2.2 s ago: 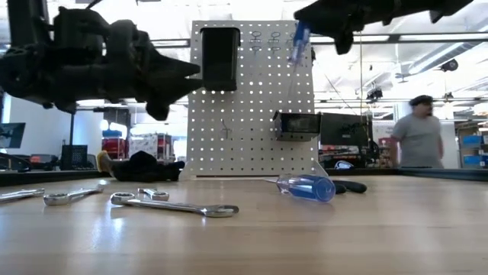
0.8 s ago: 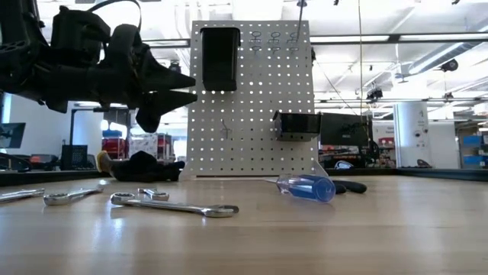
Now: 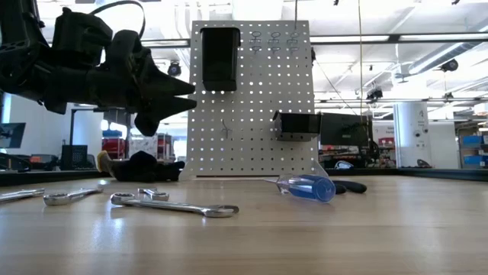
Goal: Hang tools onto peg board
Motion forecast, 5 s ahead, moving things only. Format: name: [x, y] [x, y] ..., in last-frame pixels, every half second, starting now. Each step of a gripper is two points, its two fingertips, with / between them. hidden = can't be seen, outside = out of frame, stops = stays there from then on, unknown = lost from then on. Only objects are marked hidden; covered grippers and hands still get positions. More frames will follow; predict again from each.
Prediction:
small blue-handled screwdriver: [297, 2] [293, 15] [296, 15] [299, 15] [295, 13] [295, 16] [295, 15] [296, 15] [300, 16] stops
robot's left gripper: [196, 103]/[194, 90] [196, 104]/[194, 92] [196, 105]/[194, 92] [196, 105]/[194, 92] [196, 105]/[194, 92] [195, 108]/[193, 96] [194, 113]/[193, 102] stops
robot's right gripper: outside outside/[287, 0] outside outside outside/[290, 1] outside/[292, 2] outside/[291, 0] outside [297, 1]/[299, 4] outside/[299, 2] outside

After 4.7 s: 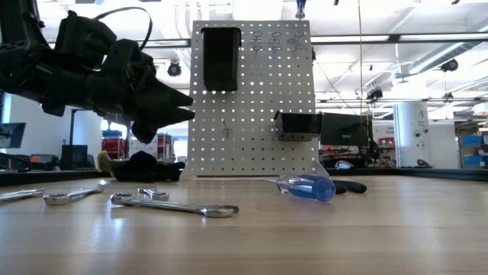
small blue-handled screwdriver: [300, 15] [301, 15] [294, 24] stops
robot's left gripper: [193, 114]/[192, 102] [193, 114]/[192, 102] [193, 116]/[191, 104] [193, 116]/[191, 104] [193, 116]/[191, 105] [193, 116]/[191, 104] [196, 94]/[194, 82] [195, 95]/[193, 82] [194, 82]/[191, 68] [189, 72]/[184, 57] [203, 66]/[199, 51]
robot's right gripper: outside outside [288, 10]/[290, 13] [285, 12]/[287, 15] [287, 14]/[290, 18] [291, 3]/[298, 11] outside outside outside/[331, 5] outside/[330, 4] [324, 29]/[325, 32]

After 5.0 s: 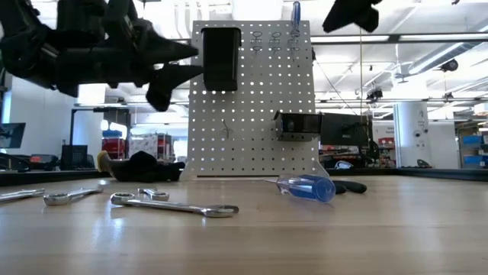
large blue-handled screwdriver: [303, 187] [303, 187] [303, 187] [303, 187] [303, 187] [303, 187] [305, 187] [310, 185] [315, 184] [324, 183] [332, 182]
robot's left gripper: [203, 66]/[199, 51] [198, 82]/[194, 68] [176, 74]/[171, 60] [151, 120]/[147, 108] [161, 142]/[160, 132] [186, 166]/[186, 160] [184, 178]/[184, 173] [185, 169]/[185, 162] [185, 168]/[185, 162] [191, 159]/[189, 154] [196, 155]/[193, 150]
robot's right gripper: [324, 29]/[325, 32] [318, 53]/[319, 54] [305, 87]/[305, 89] [281, 116]/[281, 118] [289, 153]/[292, 160] [284, 155]/[304, 177] [293, 197]/[307, 206] [308, 206]/[312, 208] [312, 203]/[314, 204] [320, 186]/[318, 187] [329, 176]/[327, 177]

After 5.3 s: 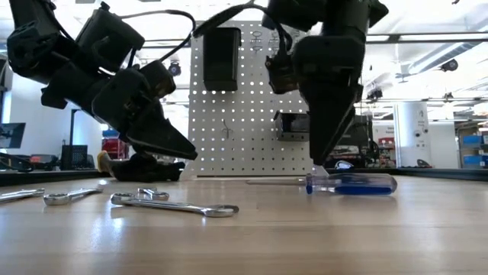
large blue-handled screwdriver: [332, 183] [332, 183] [331, 182] [322, 177] [313, 172] [299, 163] [278, 148] [282, 144] [279, 133] [280, 127] [268, 98]
robot's left gripper: [195, 156]/[193, 151] [194, 157]/[192, 152] [195, 156]/[193, 151] [207, 142]/[205, 136] [219, 138]/[216, 135] [217, 112]/[216, 106] [225, 109]/[221, 101] [234, 137]/[230, 132] [232, 141]/[231, 141] [229, 141]/[229, 141] [216, 111]/[216, 111]
robot's right gripper: [317, 158]/[320, 164] [329, 171]/[331, 173] [331, 186]/[330, 185] [330, 196]/[329, 195] [329, 189]/[327, 189] [289, 164]/[288, 164] [268, 142]/[267, 143] [273, 143]/[272, 144] [277, 141]/[276, 141] [279, 139]/[277, 141] [280, 72]/[288, 79]

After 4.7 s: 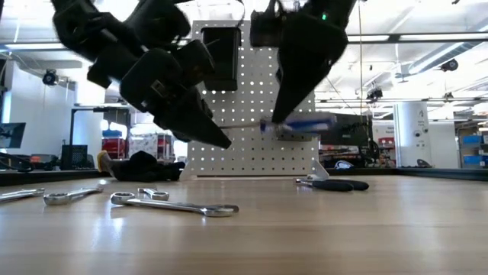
large blue-handled screwdriver: [281, 125] [260, 80] [240, 36] [249, 34] [263, 18] [278, 2] [279, 2] [281, 2] [283, 4] [283, 13] [279, 27]
robot's left gripper: [226, 143]/[226, 143] [207, 91]/[207, 91] [217, 56]/[217, 56] [225, 55]/[225, 55] [226, 77]/[226, 77] [224, 96]/[224, 96] [225, 95]/[225, 95] [224, 98]/[224, 97] [224, 99]/[224, 99] stops
robot's right gripper: [276, 119]/[276, 122] [277, 26]/[286, 49] [278, 20]/[280, 48] [260, 5]/[260, 30] [256, 19]/[257, 27] outside outside outside outside [276, 3]/[278, 6] [268, 15]/[273, 19]

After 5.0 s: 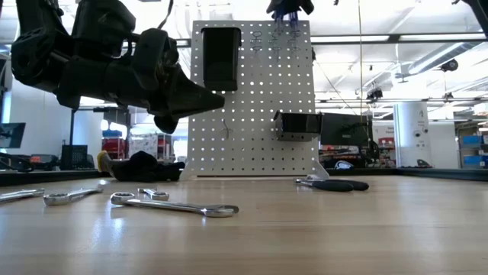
robot's left gripper: [223, 102]/[223, 102] [223, 104]/[223, 104] [223, 103]/[223, 103] [223, 101]/[223, 101] [223, 100]/[223, 100] [223, 101]/[223, 101] [223, 101]/[223, 101] [223, 100]/[223, 100] [216, 100]/[216, 100] [186, 112]/[186, 112] [130, 134]/[130, 134]
robot's right gripper: [268, 15]/[273, 19] outside/[279, 7] outside [299, 12]/[304, 15] [291, 11]/[294, 13] [287, 6]/[289, 9] [288, 6]/[293, 10] outside outside outside [314, 45]/[314, 46]

